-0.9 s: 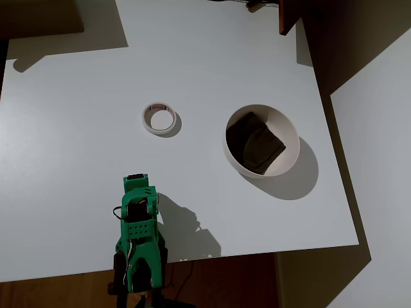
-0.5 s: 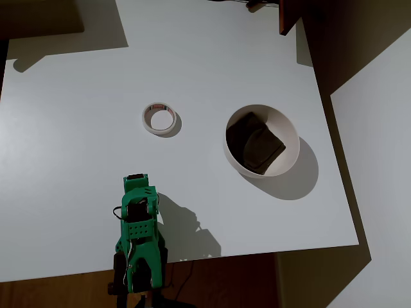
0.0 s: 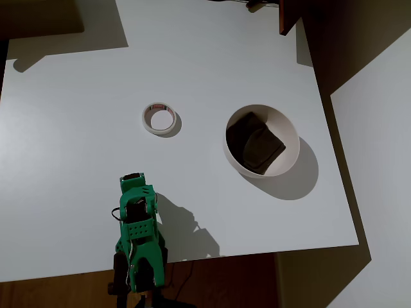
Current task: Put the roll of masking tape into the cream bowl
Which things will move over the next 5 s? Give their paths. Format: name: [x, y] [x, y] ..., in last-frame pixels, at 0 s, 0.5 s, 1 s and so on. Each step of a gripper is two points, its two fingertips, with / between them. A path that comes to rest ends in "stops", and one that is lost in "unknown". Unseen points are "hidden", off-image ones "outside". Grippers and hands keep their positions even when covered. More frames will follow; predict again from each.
roll of masking tape: [159, 119] [159, 119] [159, 119] [159, 119] [159, 119] [159, 119] [159, 119] [159, 118] [156, 112] [151, 105] [169, 88]
gripper: [135, 177]/[135, 177] [138, 172]/[138, 171] [143, 153]/[143, 153] [165, 138]/[165, 138] [160, 126]/[160, 125] [155, 127]/[158, 115] [153, 130]/[155, 119] [153, 134]/[155, 123] [153, 129]/[153, 127] [148, 121]/[148, 119] [150, 100]/[150, 97]

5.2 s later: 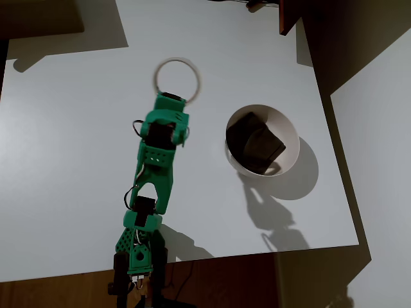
roll of masking tape: [177, 81] [255, 115] [267, 132] [263, 144] [260, 149] stops
gripper: [170, 101]/[171, 98] [246, 128]/[248, 126] [262, 149]/[264, 147] [259, 152]/[267, 146] [259, 143]/[259, 143] [214, 116]/[214, 116] [151, 119]/[151, 119] [139, 146]/[139, 146] [137, 157]/[137, 157] [138, 170]/[138, 170] [138, 182]/[138, 182]

